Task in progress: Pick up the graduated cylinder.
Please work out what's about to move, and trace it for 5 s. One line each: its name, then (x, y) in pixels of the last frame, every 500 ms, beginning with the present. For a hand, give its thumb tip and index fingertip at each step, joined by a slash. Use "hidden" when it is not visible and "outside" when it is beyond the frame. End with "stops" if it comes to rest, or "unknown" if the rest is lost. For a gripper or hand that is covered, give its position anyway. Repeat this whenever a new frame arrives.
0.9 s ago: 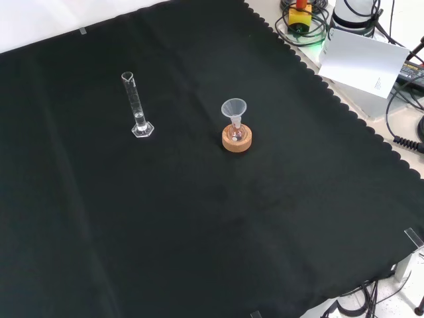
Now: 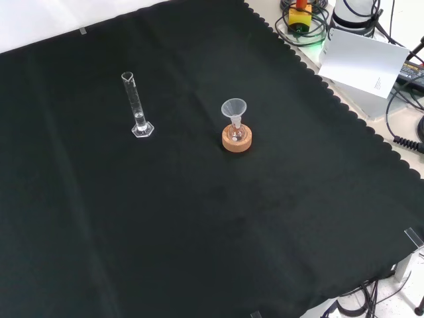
white and black robot hand: outside outside outside (156, 23)/(114, 9) outside outside (142, 59)/(101, 52) (142, 62)/(104, 59) (150, 81)/(113, 83) (151, 90)/(115, 93) (149, 97)/(116, 99)

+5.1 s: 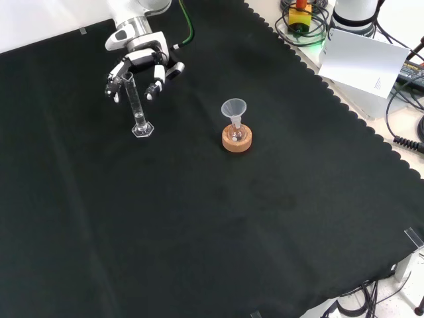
glass graduated cylinder: (136, 107) (136, 107) (136, 107) (136, 107) (135, 106) (133, 101) (132, 94) (133, 85) (145, 79) (163, 71) (178, 68)
white and black robot hand: (149, 98)/(117, 101) (147, 103)/(115, 107) (148, 107)/(117, 112) (145, 108)/(120, 114) (143, 108)/(122, 115) (140, 106)/(125, 112) (139, 100)/(125, 105) (141, 94)/(128, 98) (153, 85)/(138, 90) (172, 78)/(155, 83) (189, 74)/(171, 78)

